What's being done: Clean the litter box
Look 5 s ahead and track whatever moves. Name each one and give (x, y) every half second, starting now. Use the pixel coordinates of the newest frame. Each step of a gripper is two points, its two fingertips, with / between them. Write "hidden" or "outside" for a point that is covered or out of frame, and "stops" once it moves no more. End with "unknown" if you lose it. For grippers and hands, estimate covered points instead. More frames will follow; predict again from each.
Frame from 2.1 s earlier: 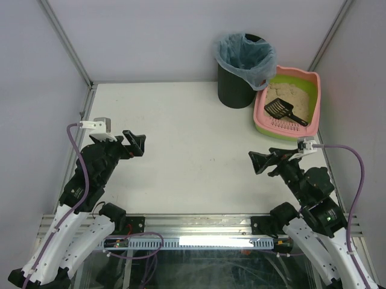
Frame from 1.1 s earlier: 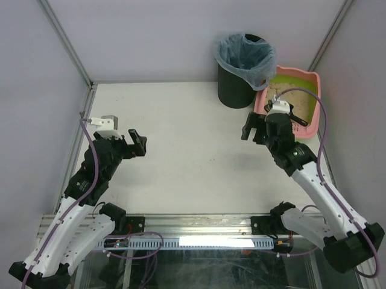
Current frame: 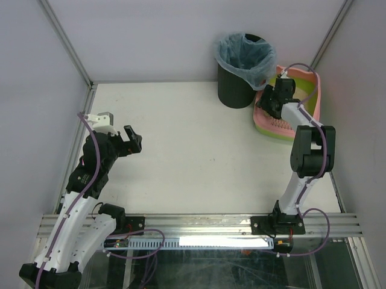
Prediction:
pink and green litter box: (288, 102) (288, 103) (265, 119) (231, 133) (196, 146) (190, 157) (192, 161) stops
black bin with blue liner: (242, 70) (242, 70) (237, 69) (232, 68) (232, 68) (232, 68) (232, 68) (232, 68) (232, 68) (231, 68) (229, 70)
beige litter clump: hidden hidden hidden hidden (169, 142) (172, 144) (176, 146) stops
robot's right gripper: (258, 104)/(265, 107) (258, 106)/(261, 108) (244, 123)/(247, 124) (199, 145)/(202, 145) (167, 175)/(170, 173) (165, 184)/(168, 184) (162, 179)/(174, 175) (202, 121)/(218, 119) (252, 53)/(268, 62) (244, 61)/(257, 68) (258, 60)/(262, 63)

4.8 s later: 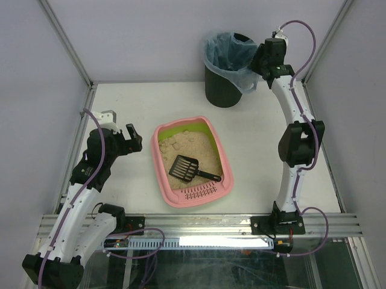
black bin with blue liner: (229, 69) (229, 72) (229, 73) (229, 73) (226, 77) (234, 84) (241, 90) stops
robot's left gripper: (117, 141)/(140, 137) (117, 141)/(140, 137) (117, 141)/(140, 137) (117, 141)/(140, 137) (117, 141)/(139, 137) (117, 141)/(140, 137) (117, 141)/(140, 137) (119, 141)/(141, 137) (120, 141)/(142, 138) (122, 140)/(144, 138) (125, 140)/(146, 139)
robot's right gripper: (252, 63)/(257, 66) (262, 60)/(271, 65) (255, 60)/(265, 66) (250, 62)/(257, 67) (253, 64)/(255, 65) (265, 71)/(267, 72) (271, 77)/(281, 83) (250, 104)/(262, 105) (205, 174)/(214, 168) (203, 178)/(209, 174) (204, 175)/(207, 173)

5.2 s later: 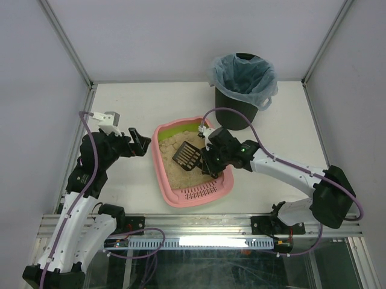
black slotted scoop: (194, 160) (198, 153) (199, 151) (199, 151) (198, 149) (198, 146) (195, 143) (195, 142) (196, 142) stops
robot's left gripper: (129, 137)/(149, 138) (161, 139)/(175, 148) (190, 151)/(200, 164) (194, 156)/(200, 164) (198, 159)/(199, 160) (195, 152)/(196, 153) (192, 147)/(193, 148) (192, 147)/(194, 148) (186, 141)/(199, 151) (156, 126)/(172, 130) (185, 144)/(197, 154)
robot's right gripper: (204, 172)/(207, 170) (209, 163)/(212, 163) (205, 168)/(208, 167) (206, 168)/(209, 167) (206, 165)/(212, 164) (212, 152)/(219, 154) (204, 150)/(210, 152) (201, 148)/(204, 149) (204, 148)/(205, 148) stops

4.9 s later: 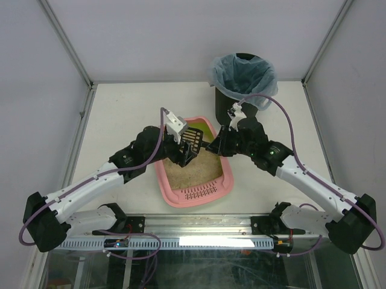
black slotted scoop: (199, 143) (198, 141) (196, 139) (195, 137) (193, 136) (192, 135) (191, 134) (190, 134) (194, 137) (200, 140) (205, 142)
robot's left gripper: (184, 142)/(196, 152) (190, 148)/(195, 153) (194, 149)/(195, 150) (192, 146)/(193, 147) (189, 144)/(190, 144) (189, 143)/(190, 144) (189, 143)/(190, 144) (187, 143)/(189, 143) (176, 134)/(188, 138) (151, 137)/(166, 136) (155, 148)/(163, 148)
robot's right gripper: (207, 148)/(209, 148) (202, 150)/(203, 150) (201, 143)/(208, 143) (197, 136)/(203, 137) (195, 138)/(202, 139) (192, 136)/(199, 137) (193, 134)/(198, 135) (193, 134)/(195, 134) (198, 134)/(200, 134) (207, 139)/(209, 139) (210, 142)/(212, 142)

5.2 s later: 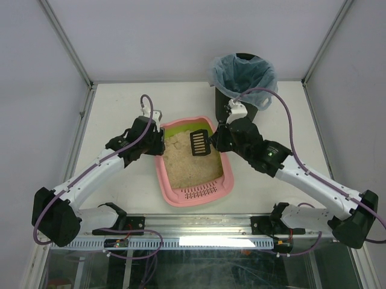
black slotted scoop: (206, 142) (211, 136) (208, 134) (200, 135) (195, 137) (194, 141) (199, 150) (204, 155) (206, 156) (204, 151) (206, 149)
beige litter clump: (178, 146) (183, 143) (183, 143) (183, 143) (182, 143) (183, 143) (188, 145) (193, 146) (194, 147) (195, 143) (195, 144)
robot's left gripper: (156, 147)/(164, 148) (160, 142)/(174, 145) (162, 141)/(169, 143) (163, 141)/(168, 143) (163, 141)/(168, 142) (163, 141)/(168, 142) (165, 140)/(170, 141) (163, 142)/(172, 144) stops
robot's right gripper: (211, 137)/(213, 137) (212, 128)/(214, 127) (204, 125)/(206, 124) (195, 126)/(197, 125) (192, 126)/(194, 126) (195, 134)/(197, 134) (205, 149)/(207, 149) (218, 153)/(219, 154) (218, 153)/(220, 153) (219, 151)/(219, 152) (221, 147)/(222, 148)

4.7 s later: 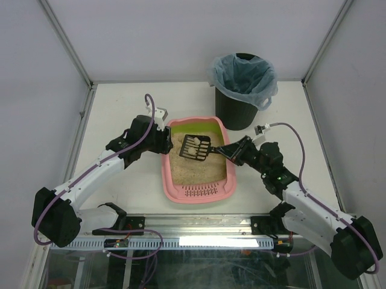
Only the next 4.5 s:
black slotted scoop: (204, 149) (208, 150) (206, 150) (204, 151) (202, 151) (206, 149) (211, 141) (229, 114) (251, 83) (258, 73)
beige litter clump: (197, 141) (195, 145) (196, 150) (190, 152) (191, 150) (197, 150) (202, 142) (221, 114) (243, 81) (252, 71)
beige litter clump: (192, 151) (194, 154) (192, 155) (191, 157) (190, 157) (192, 155) (196, 146) (213, 118) (235, 84) (246, 76)
robot's right gripper: (218, 147)/(219, 148) (219, 148)/(219, 148) (219, 148)/(220, 149) (221, 149)/(221, 149) (220, 149)/(221, 150) (220, 148)/(221, 149) (224, 142)/(225, 143) (232, 115)/(232, 116) (265, 80)/(266, 81) (266, 73)/(268, 73)

